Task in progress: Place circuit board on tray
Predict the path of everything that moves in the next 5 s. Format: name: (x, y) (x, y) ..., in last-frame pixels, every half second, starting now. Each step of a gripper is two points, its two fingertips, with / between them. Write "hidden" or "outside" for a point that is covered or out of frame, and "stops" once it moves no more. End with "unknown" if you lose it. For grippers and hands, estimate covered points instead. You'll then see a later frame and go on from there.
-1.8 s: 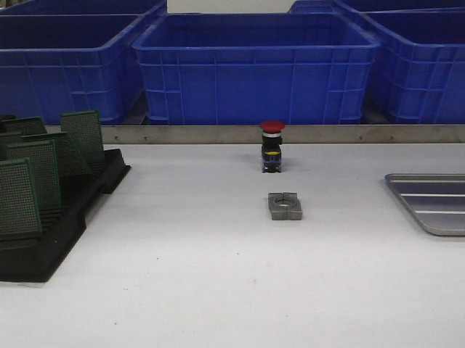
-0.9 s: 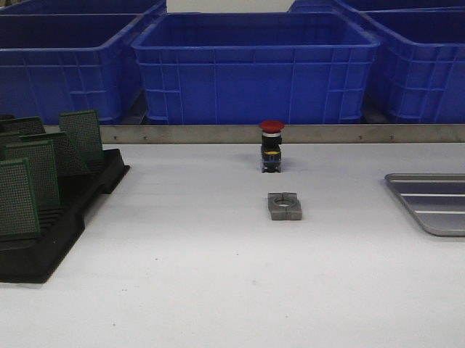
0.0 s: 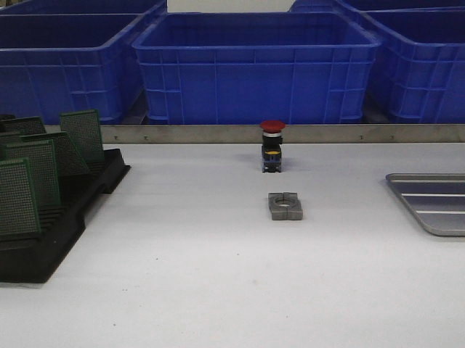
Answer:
green perforated circuit board: (12, 199) (12, 199) (12, 199) (15, 186) (35, 167) (120, 128) (205, 89) (273, 58) stops
robot's left gripper: outside outside (3, 147)/outside (15, 183)/(3, 196) (14, 157)/(13, 157) (112, 112)/(112, 112) (263, 60)/(263, 61) (272, 49)/(272, 49) stops
robot's right gripper: outside outside outside outside outside outside outside outside outside outside (356, 15)/(373, 5)

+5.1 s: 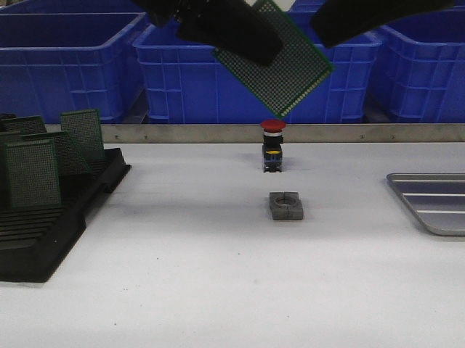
green perforated circuit board: (273, 58) (273, 58) (271, 59) (326, 77) (431, 156) (432, 189) (429, 200) stops
robot's left gripper: (273, 49)/(273, 50) (273, 49)/(273, 50) (272, 50)/(272, 51) (242, 41)/(248, 48) (229, 40)/(236, 47) (229, 40)/(236, 47) (221, 41)/(227, 47) (143, 71)/(135, 92) (49, 95)/(27, 121) (37, 100)/(14, 125) (41, 114)/(22, 135)
robot's right gripper: (337, 20)/(353, 10) (295, 76)/(304, 70) (300, 80)/(300, 80) (357, 78)/(357, 78) (457, 183)/(457, 183) (438, 177)/outside (449, 139)/outside (416, 83)/(445, 85) (405, 76)/(432, 77) (405, 75)/(432, 76) (407, 72)/(435, 72)

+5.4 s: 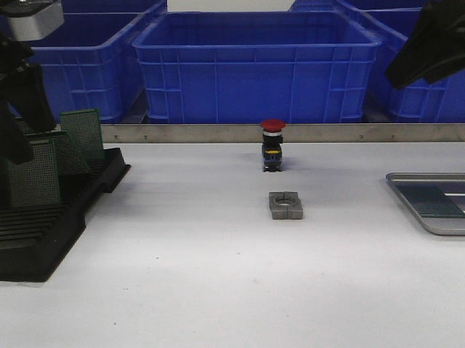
green perforated circuit board: (33, 175) (33, 175) (28, 169) (91, 118) (192, 78) (234, 53) (240, 48) (282, 63) (365, 110) (417, 176) (437, 202)
robot's left gripper: (45, 126)/(28, 148) (50, 156)/(35, 177) (29, 173)/(28, 174) (83, 111)/(83, 112) (201, 75)/(201, 76) (245, 46)/(245, 46) (245, 46)/(245, 46) (239, 25)/(238, 32) outside outside outside
robot's right gripper: (407, 72)/(435, 72) (407, 72)/(435, 72) (407, 72)/(435, 72) (389, 75)/(411, 75) (292, 73)/(306, 59) (253, 71)/(270, 66) (258, 85)/(259, 85) (263, 95)/(264, 95) (425, 126)/(425, 126) (455, 178)/outside outside

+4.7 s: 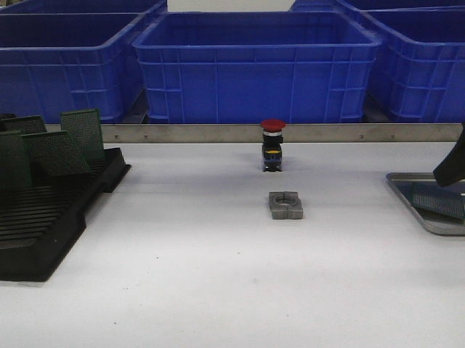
robot's right gripper: (456, 177)/outside outside outside outside outside outside outside outside outside stops

